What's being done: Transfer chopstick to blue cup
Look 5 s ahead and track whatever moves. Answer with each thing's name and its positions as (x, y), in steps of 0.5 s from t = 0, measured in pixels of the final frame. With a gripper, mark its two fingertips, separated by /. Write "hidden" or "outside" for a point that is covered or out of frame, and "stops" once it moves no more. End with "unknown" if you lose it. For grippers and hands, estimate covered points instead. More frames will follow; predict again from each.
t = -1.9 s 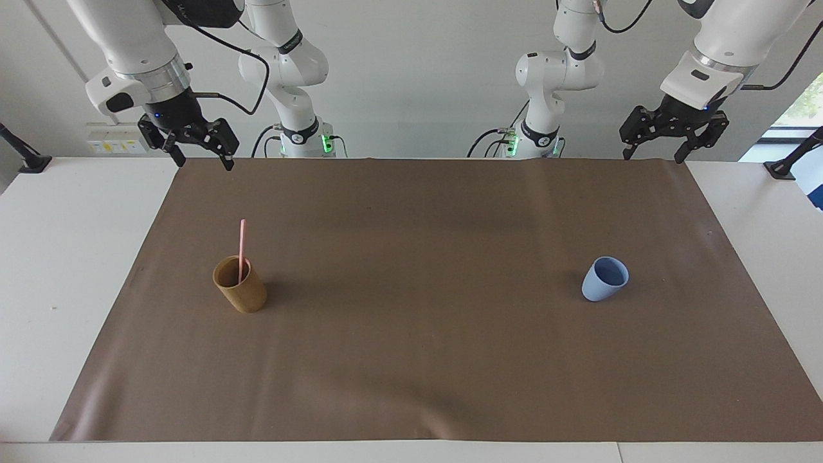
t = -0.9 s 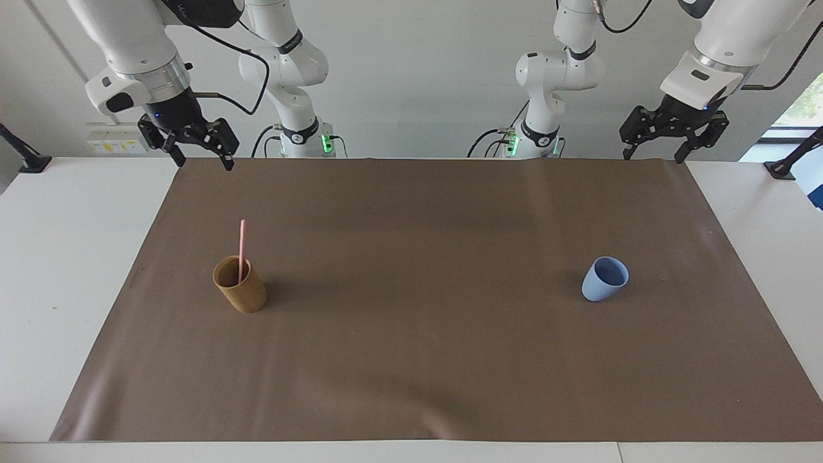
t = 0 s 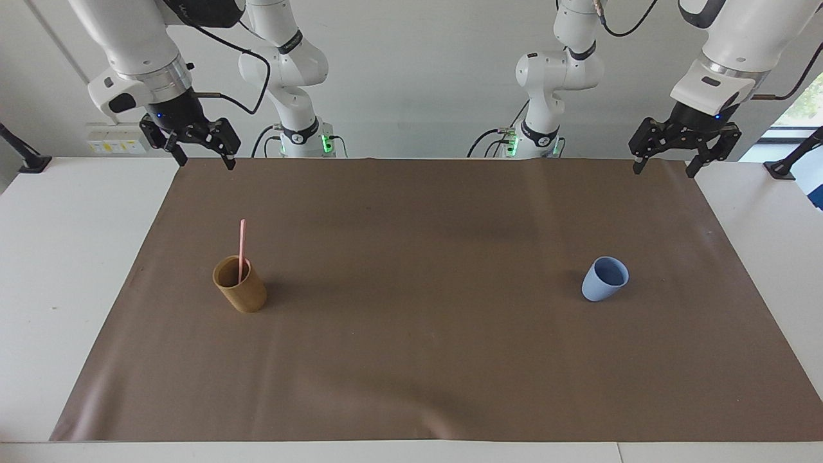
blue cup: (604, 279) (604, 279) (604, 279) (604, 279) (604, 281) (597, 282) (558, 277) (480, 263) (445, 251) (436, 246) (436, 246)
robot's left gripper: (639, 170)/(689, 173) (649, 231)/(696, 234) (633, 262)/(675, 265) (612, 275)/(651, 278) (615, 288)/(624, 289) (618, 288)/(621, 288) (573, 283)/(576, 283) (490, 265)/(492, 265) (453, 249)/(455, 249) (438, 246)/(456, 245) (451, 234)/(487, 231)
robot's right gripper: (186, 163)/(231, 167) (186, 163)/(231, 167) (185, 165)/(230, 169) (186, 166)/(231, 169) (186, 166)/(231, 169) (188, 167)/(232, 171) (192, 202)/(233, 205) (217, 248)/(250, 257) (228, 237)/(259, 247) (227, 228)/(258, 237) (236, 232)/(255, 237)

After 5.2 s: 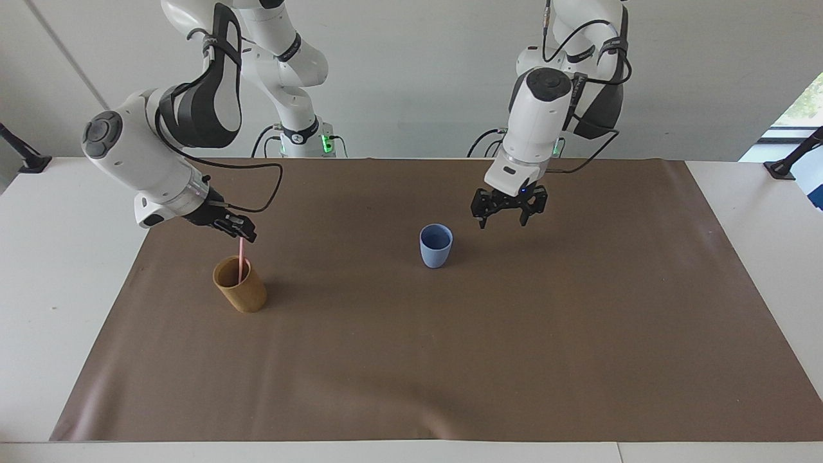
pink chopstick: (240, 262) (246, 269) (243, 271) (240, 260) (248, 233) (290, 209) (379, 195) (427, 200) (437, 201) (443, 210) (439, 220)
robot's left gripper: (484, 226)/(522, 224) (562, 218)/(604, 219) (632, 186)/(679, 189) (660, 166)/(710, 169) (653, 160)/(702, 164) (642, 153)/(689, 157) stops
robot's right gripper: (237, 234)/(254, 239) (245, 237)/(248, 237) (243, 237)/(246, 237) (236, 230)/(239, 230) (235, 191)/(238, 191) (288, 165)/(291, 165) (381, 154)/(384, 155) (432, 168)/(434, 170) (442, 175)/(444, 177) (448, 189)/(450, 191) (442, 197)/(444, 201)

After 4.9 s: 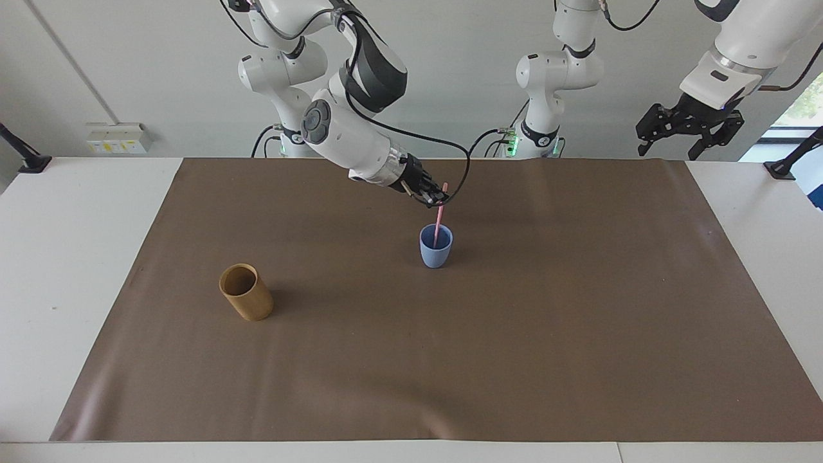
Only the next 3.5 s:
robot's right gripper: (444, 196)/(446, 199) (433, 191)/(445, 206) (409, 184)/(433, 204) (332, 191)/(367, 200) (279, 180)/(321, 189) (213, 141)/(255, 152) (175, 139)/(219, 148) (183, 151)/(226, 160)

